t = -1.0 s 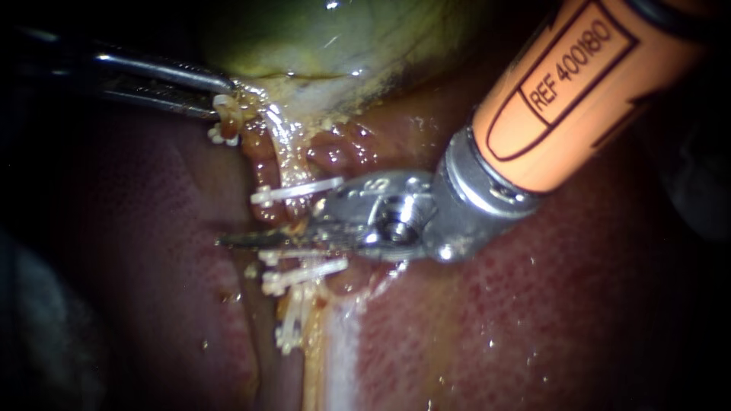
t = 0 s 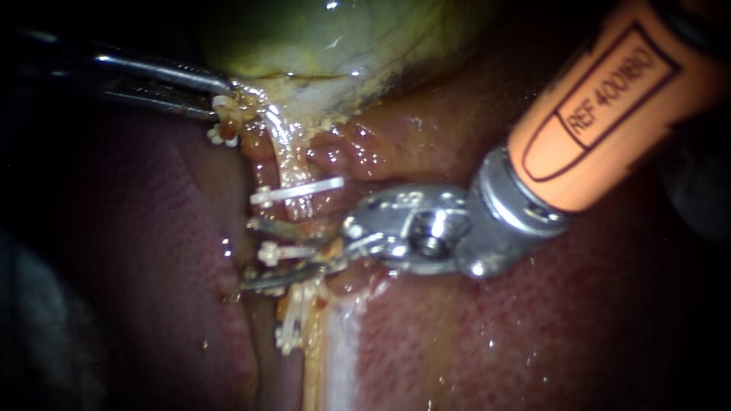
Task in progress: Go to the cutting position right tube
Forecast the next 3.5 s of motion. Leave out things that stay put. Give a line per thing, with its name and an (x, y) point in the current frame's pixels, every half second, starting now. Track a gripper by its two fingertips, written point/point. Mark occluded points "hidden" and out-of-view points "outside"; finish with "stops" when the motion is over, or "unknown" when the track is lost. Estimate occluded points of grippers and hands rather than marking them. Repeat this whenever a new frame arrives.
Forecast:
pale tube with white clips: (300, 234) (300, 234) (300, 234) (300, 234) (296, 234) (291, 233) (285, 232) (281, 229)
right gripper: (248, 223)/(238, 287) (326, 211)/(328, 275) (323, 196)/(321, 256) (311, 198)/(302, 253) (272, 200)/(268, 256) (233, 202)/(234, 258) (200, 200)/(203, 258) (184, 196)/(187, 257)

